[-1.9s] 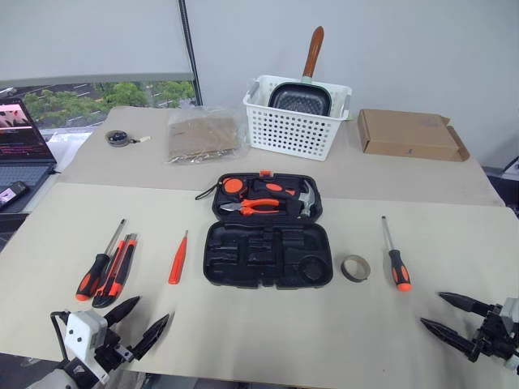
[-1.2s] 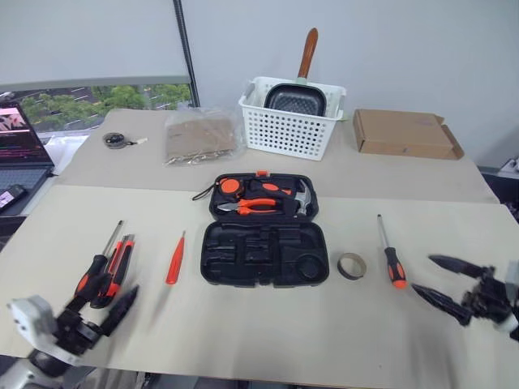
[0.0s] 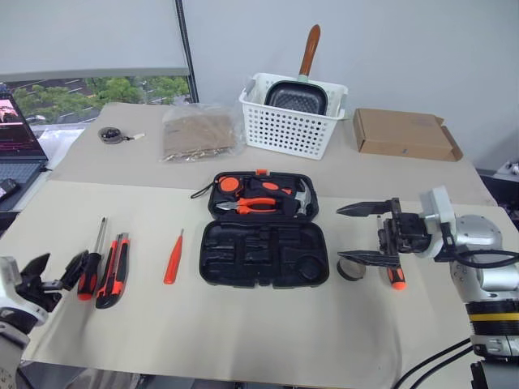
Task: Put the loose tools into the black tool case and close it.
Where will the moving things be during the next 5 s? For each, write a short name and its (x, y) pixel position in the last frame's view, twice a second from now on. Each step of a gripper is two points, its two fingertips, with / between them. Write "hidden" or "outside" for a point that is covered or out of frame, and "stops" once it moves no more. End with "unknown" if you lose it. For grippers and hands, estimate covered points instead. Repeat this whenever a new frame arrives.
black and orange screwdriver: (92, 264) (92, 264) (89, 261) (75, 258) (96, 200) (224, 218) (240, 227) (243, 227) stops
left gripper: (49, 253)/(88, 250) (61, 272)/(98, 266) (69, 276)/(87, 277) (64, 276)/(78, 277) (83, 222)/(98, 226) (195, 219)/(198, 234) (211, 217)/(211, 232) (217, 211)/(219, 228) (221, 182)/(229, 210) (245, 206)/(249, 216) (249, 222)/(250, 226)
right gripper: (336, 211)/(337, 253) (339, 212)/(340, 254) (340, 210)/(340, 253) (340, 208)/(339, 250) (343, 199)/(339, 241) (363, 207)/(353, 244) (383, 211)/(366, 249) (382, 212)/(365, 249) (381, 210)/(363, 247) stops

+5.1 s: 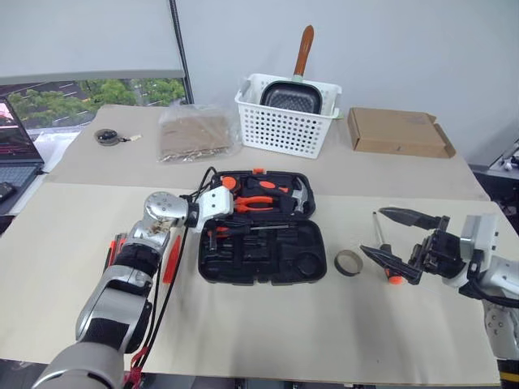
black and orange screwdriver: (244, 230) (244, 230) (244, 230) (243, 229) (242, 228) (235, 228) (237, 227) (235, 227) (234, 227) stops
black and orange screwdriver: (388, 254) (389, 253) (389, 253) (388, 249) (384, 241) (330, 202) (278, 230) (274, 241) (270, 241) (265, 240) (260, 236)
red tester screwdriver: (173, 259) (173, 259) (173, 259) (173, 257) (171, 257) (164, 261) (166, 259) (165, 259) (164, 259) stops
black and orange utility knife: (112, 271) (112, 271) hidden hidden (111, 271) (102, 277) (106, 273) (104, 274) (103, 274) stops
left gripper: (249, 224)/(250, 229) (252, 217)/(252, 224) (253, 200)/(253, 212) (248, 199)/(248, 225) (248, 209)/(246, 249) (213, 210)/(219, 245) (177, 228)/(195, 260) (175, 224)/(194, 256) stops
right gripper: (378, 210)/(359, 246) (385, 220)/(364, 253) (400, 231)/(373, 254) (406, 247)/(383, 261) (401, 252)/(388, 259) (350, 206)/(341, 218) (298, 216)/(298, 235) (286, 209)/(295, 241) (276, 220)/(280, 244) (266, 231)/(265, 246) (255, 235)/(253, 245)

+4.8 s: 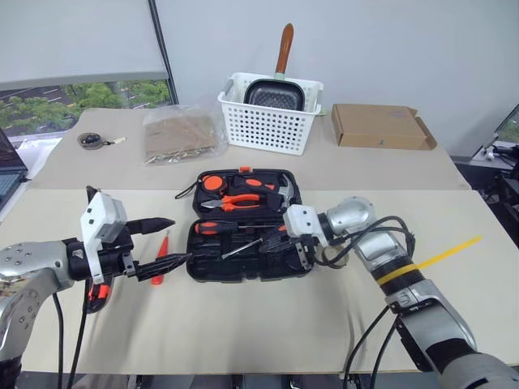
black and orange screwdriver: (264, 240) (255, 231) (259, 231) (258, 231) (260, 231) (260, 233) (260, 234) (260, 235) (261, 236) (264, 235) (267, 235)
left gripper: (175, 222)/(192, 255) (175, 222)/(192, 254) (176, 218)/(193, 250) (177, 216)/(193, 248) (176, 217)/(192, 250) (175, 221)/(190, 253) (173, 222)/(188, 253) (170, 224)/(187, 253) (131, 231)/(157, 252) (74, 257)/(114, 262) (74, 263)/(116, 263)
right gripper: (262, 237)/(259, 250) (246, 233)/(244, 237) (238, 216)/(238, 222) (251, 226)/(252, 232) (251, 223)/(253, 232) (251, 223)/(253, 233) (247, 222)/(251, 233) (243, 222)/(249, 234) (250, 214)/(254, 234) (266, 203)/(270, 236) (272, 205)/(280, 243)

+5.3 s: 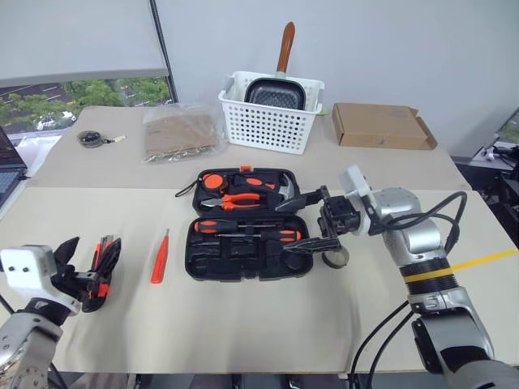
red tester screwdriver: (161, 258) (161, 258) (181, 241) (205, 220) (230, 211) (229, 222) (227, 233) (226, 239) stops
left gripper: (79, 237)/(120, 238) (136, 263)/(172, 266) (157, 245)/(183, 251) (183, 223)/(197, 232) (214, 211)/(217, 222) (213, 219)/(215, 230) (213, 227)/(213, 239) (212, 232)/(212, 244) (212, 236)/(212, 247) (217, 224)/(209, 259) (230, 224)/(228, 237)
right gripper: (275, 209)/(283, 247) (279, 209)/(286, 247) (291, 205)/(295, 243) (305, 200)/(305, 238) (322, 198)/(318, 235) (330, 199)/(324, 236) (337, 201)/(329, 238) (340, 202)/(331, 238) (339, 203)/(331, 239) (337, 203)/(329, 240) (334, 205)/(327, 241)

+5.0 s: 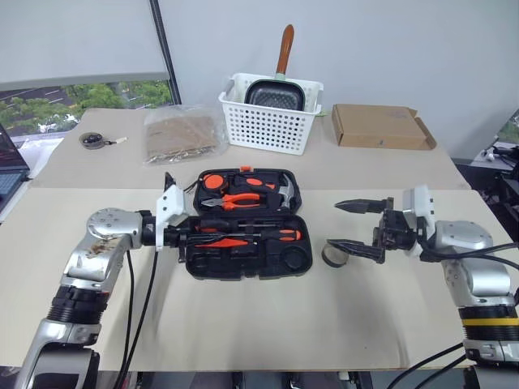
black and orange utility knife: hidden (101, 273) (100, 274) (101, 274) (101, 274) (101, 273) (101, 273) (120, 260) (152, 238) (185, 216) (222, 219)
left gripper: (230, 224)/(228, 237) (230, 231)/(229, 237) (233, 237)/(232, 241) (151, 219)/(175, 231) (97, 233)/(136, 241) (87, 254)/(126, 258) (78, 276)/(116, 276) (104, 265)/(131, 269) (138, 242)/(158, 252) (173, 218)/(186, 234) (212, 215)/(218, 233)
right gripper: (334, 205)/(327, 241) (333, 206)/(325, 242) (332, 207)/(325, 242) (315, 197)/(313, 234) (306, 194)/(308, 231) (304, 194)/(308, 231) (302, 194)/(308, 232) (303, 196)/(310, 233) (306, 199)/(312, 236) (309, 202)/(315, 238) (340, 218)/(339, 255)

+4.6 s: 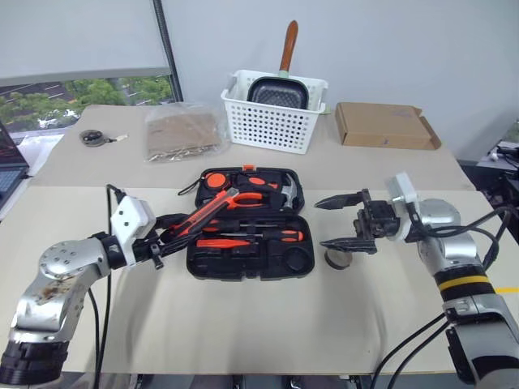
black and orange utility knife: (198, 217) (228, 219) (240, 221) (234, 237) (232, 251) (234, 257) (236, 263) stops
left gripper: (188, 216)/(198, 233) (218, 215)/(223, 233) (230, 216)/(233, 234) (225, 230)/(225, 249) (225, 237)/(222, 260) (231, 233)/(224, 263) (236, 229)/(226, 265) (242, 238)/(235, 261) (245, 254)/(243, 261) (247, 260)/(245, 264) (249, 261)/(247, 265)
right gripper: (314, 206)/(319, 243) (347, 221)/(343, 258) (361, 227)/(353, 263) (361, 227)/(353, 264) (359, 226)/(352, 263) (358, 224)/(351, 262) (357, 223)/(349, 261) (354, 224)/(348, 262) stops

